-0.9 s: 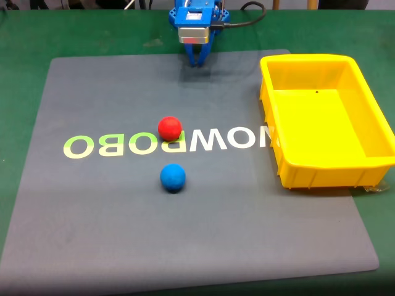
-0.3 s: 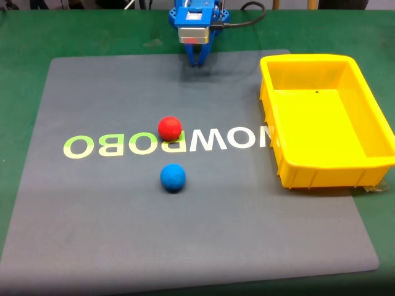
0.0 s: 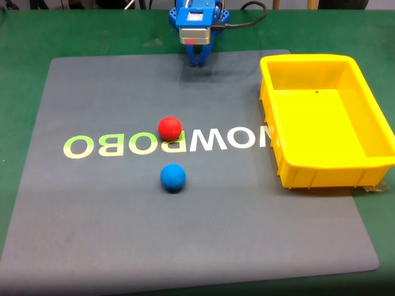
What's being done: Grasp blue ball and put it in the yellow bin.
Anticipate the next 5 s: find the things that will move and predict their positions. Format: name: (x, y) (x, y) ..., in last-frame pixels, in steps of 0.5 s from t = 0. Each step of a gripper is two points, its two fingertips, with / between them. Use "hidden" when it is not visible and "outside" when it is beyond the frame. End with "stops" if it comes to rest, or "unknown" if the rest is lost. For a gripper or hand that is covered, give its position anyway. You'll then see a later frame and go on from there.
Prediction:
blue ball: (173, 177) (173, 177) (173, 177) (173, 177) (173, 177) (173, 177) (173, 177) (204, 152) (255, 111) (307, 69) (327, 80)
blue gripper: (194, 65)/(200, 65) (195, 65)/(201, 65) (174, 51)/(229, 47) (149, 89)/(214, 87) (143, 145)/(206, 144) (146, 176)/(204, 176) (152, 186)/(196, 189) (188, 166)/(220, 168) (244, 127)/(271, 126) (300, 88)/(323, 83) (326, 71)/(358, 59)

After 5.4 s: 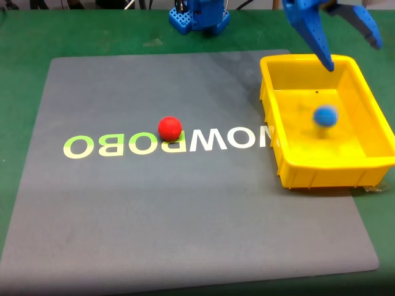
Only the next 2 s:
blue ball: (325, 117) (341, 122) (343, 121) stops
blue gripper: (331, 70)/(378, 48) (301, 49)/(351, 26) (207, 57)/(215, 56) (197, 64)/(202, 62) (196, 64)/(202, 63)

